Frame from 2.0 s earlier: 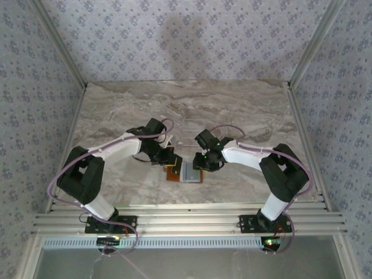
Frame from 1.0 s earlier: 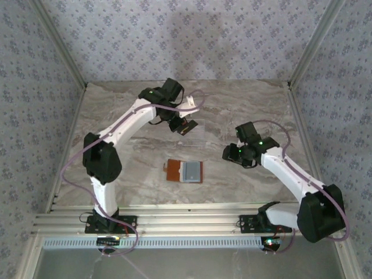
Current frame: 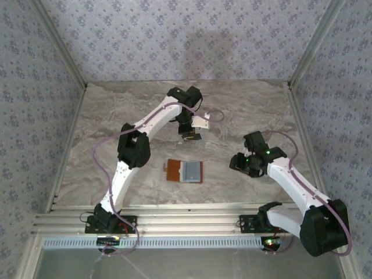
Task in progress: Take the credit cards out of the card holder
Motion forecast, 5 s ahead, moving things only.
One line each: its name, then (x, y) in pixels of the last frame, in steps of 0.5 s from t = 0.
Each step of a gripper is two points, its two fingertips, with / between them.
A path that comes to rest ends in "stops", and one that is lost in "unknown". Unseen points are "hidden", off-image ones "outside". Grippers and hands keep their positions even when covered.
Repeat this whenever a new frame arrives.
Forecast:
brown card holder: (184, 171) (184, 171) (184, 171) (184, 171) (184, 171) (184, 171) (184, 171) (182, 171) (179, 170) stops
robot's left gripper: (190, 136)/(190, 137) (192, 136)/(192, 141) (195, 130)/(195, 135) (201, 131)/(205, 133) (188, 154)/(193, 154) (195, 166)/(200, 165) (197, 171)/(202, 169) (195, 174)/(200, 173) (185, 174)/(191, 174) (174, 171)/(181, 171) (166, 169)/(174, 170)
robot's right gripper: (233, 166)/(241, 170) (232, 167)/(241, 170) (231, 166)/(239, 169) (221, 161)/(229, 163) (215, 160)/(223, 162) (213, 159)/(221, 161) (212, 158)/(220, 161) (211, 159)/(219, 161) (207, 159)/(216, 161) (202, 161)/(211, 162) (194, 161)/(203, 163)

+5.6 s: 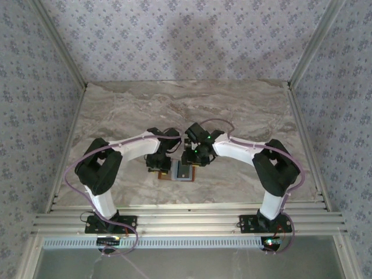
robot's left gripper: (155, 172)/(162, 173) (167, 163)/(171, 162) (176, 165)/(179, 164) (179, 168)/(182, 167) (181, 166)/(183, 166) (181, 168)/(183, 168) (180, 168)/(183, 168) (181, 169)/(184, 169) (180, 170)/(183, 169) (176, 169)/(179, 169) (179, 164)/(183, 164)
robot's right gripper: (185, 164)/(193, 164) (186, 166)/(193, 167) (186, 167)/(193, 167) (189, 167)/(195, 167) (192, 166)/(199, 167) stops

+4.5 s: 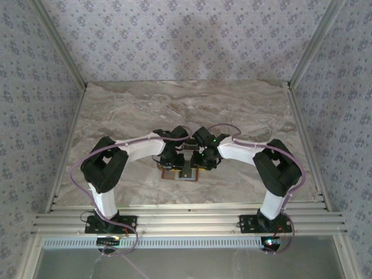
black credit card: (186, 169) (186, 169) (186, 169) (186, 169) (186, 169) (186, 169) (186, 169) (184, 169) (178, 165) (175, 155) (184, 140)
robot's left gripper: (175, 169)/(179, 169) (179, 164)/(182, 164) (181, 169)/(184, 168) (180, 169)/(184, 168) (179, 168)/(183, 167) (179, 169)/(183, 168) (180, 169)/(182, 169) (178, 168)/(179, 167) (174, 164)/(174, 164) (170, 152)/(170, 152) (184, 137)/(184, 137)
robot's right gripper: (194, 167)/(200, 168) (194, 167)/(200, 168) (194, 167)/(200, 168) (194, 167)/(200, 168) (194, 167)/(200, 168) (194, 167)/(200, 168) (194, 167)/(200, 168) (194, 167)/(200, 168) (194, 167)/(200, 168) (197, 165)/(202, 165) (213, 156)/(218, 158)

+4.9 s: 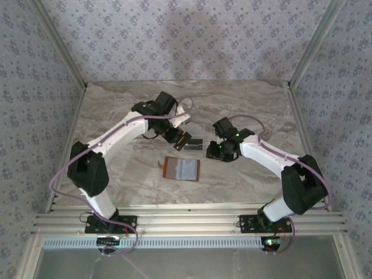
black credit card: (183, 141) (190, 136) (193, 136) (193, 139) stops
robot's left gripper: (180, 139)/(180, 139) (190, 135)/(190, 135) (192, 131)/(192, 132) (192, 137)/(192, 138) (192, 139)/(192, 141) (196, 133)/(196, 136) (195, 128)/(197, 131) (186, 145)/(191, 146) (188, 158)/(191, 157) (192, 167)/(195, 166) (193, 171)/(197, 170)
robot's right gripper: (209, 156)/(215, 158) (217, 158)/(223, 159) (217, 159)/(223, 161) (217, 159)/(223, 161) (217, 160)/(223, 161) (216, 159)/(222, 160) (211, 160)/(217, 161) (205, 159)/(211, 160) (202, 159)/(209, 161) stops

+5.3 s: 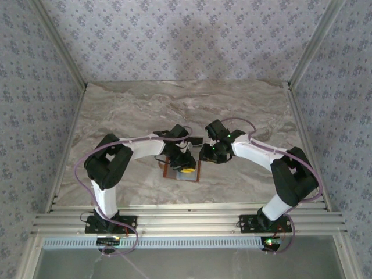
brown card holder: (181, 169) (179, 169) (173, 169) (172, 169) (171, 169) (172, 169) (177, 170) stops
robot's left gripper: (191, 171)/(194, 170) (183, 170)/(188, 170) (177, 170)/(182, 170) (173, 169)/(179, 169) (169, 169)/(175, 169) (164, 170)/(169, 171) (174, 168)/(178, 167) (186, 167)/(188, 166) (187, 168)/(187, 168) (190, 173)/(191, 173) (183, 173)/(186, 173)
robot's right gripper: (202, 159)/(208, 160) (200, 160)/(207, 161) (195, 163)/(202, 164) (188, 162)/(194, 163) (183, 162)/(189, 163) (182, 164)/(188, 165) (190, 168)/(195, 170) (193, 166)/(197, 167) stops

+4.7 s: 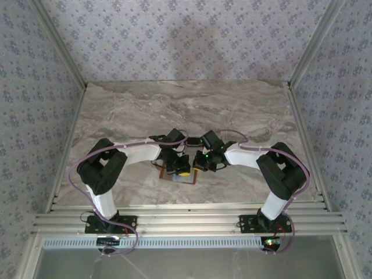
robot's left gripper: (188, 174)/(189, 174) (178, 172)/(183, 171) (167, 167)/(175, 168) (161, 164)/(168, 165) (162, 172)/(168, 173) (173, 164)/(179, 164) (179, 165)/(182, 165) (177, 166)/(180, 166) (177, 168)/(180, 168) (175, 168)/(179, 169) (172, 166)/(176, 166)

